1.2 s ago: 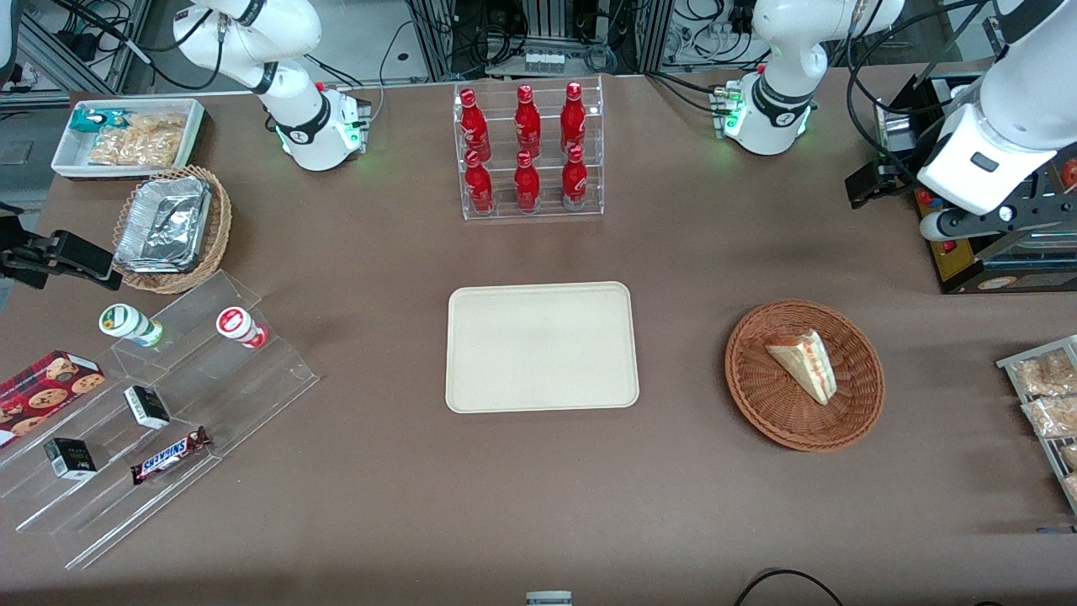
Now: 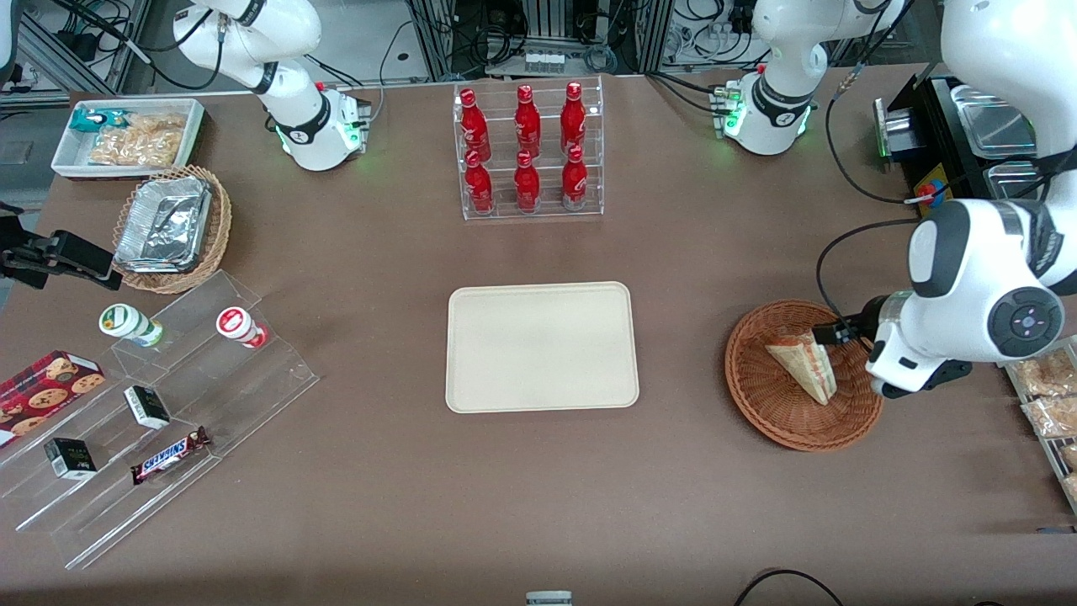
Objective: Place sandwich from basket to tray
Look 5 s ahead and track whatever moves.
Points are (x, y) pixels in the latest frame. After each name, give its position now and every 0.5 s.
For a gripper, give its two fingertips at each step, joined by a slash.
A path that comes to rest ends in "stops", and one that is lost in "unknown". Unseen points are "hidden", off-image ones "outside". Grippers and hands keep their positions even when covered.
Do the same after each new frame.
wedge sandwich: (804, 364) (804, 364) (804, 364) (800, 366) (763, 365) (668, 354) (581, 344) (563, 347) (550, 350) stops
gripper: (821, 328)/(871, 311) (804, 358)/(843, 331) (793, 368)/(825, 338) (798, 362)/(809, 351) (759, 352)/(765, 347) (648, 315)/(656, 313) (581, 318)/(589, 317) (553, 328)/(560, 327) (545, 338)/(561, 336) (536, 358)/(582, 349) (657, 338)/(713, 322)

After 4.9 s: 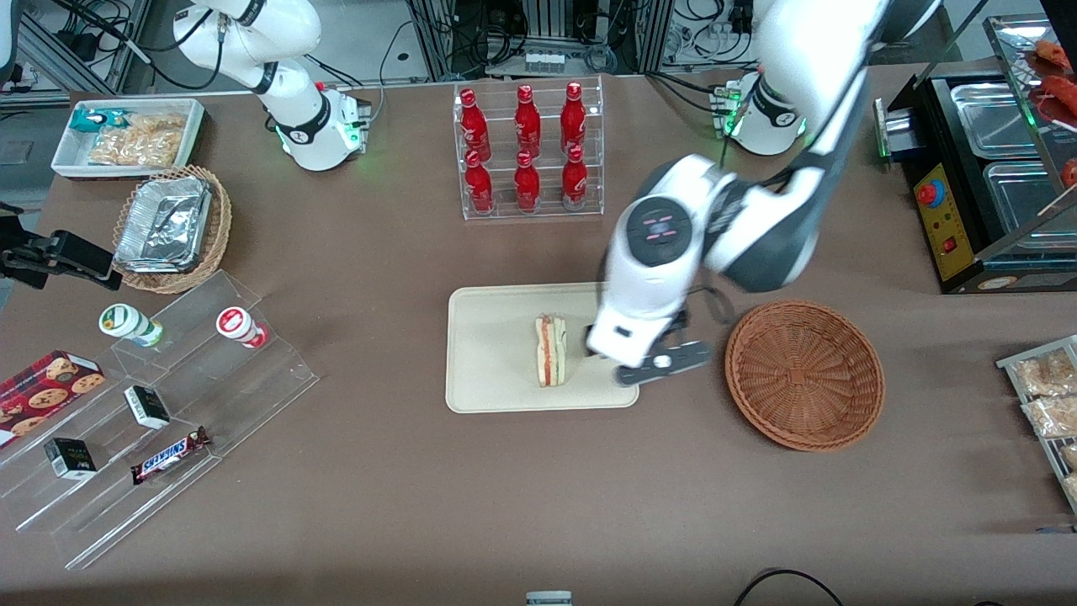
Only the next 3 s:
gripper: (604, 353)/(656, 337) (805, 293)/(868, 282) (871, 207)/(942, 193) (867, 170)/(941, 155) (857, 190)/(929, 178) (859, 221)/(931, 219) (862, 230)/(935, 231)

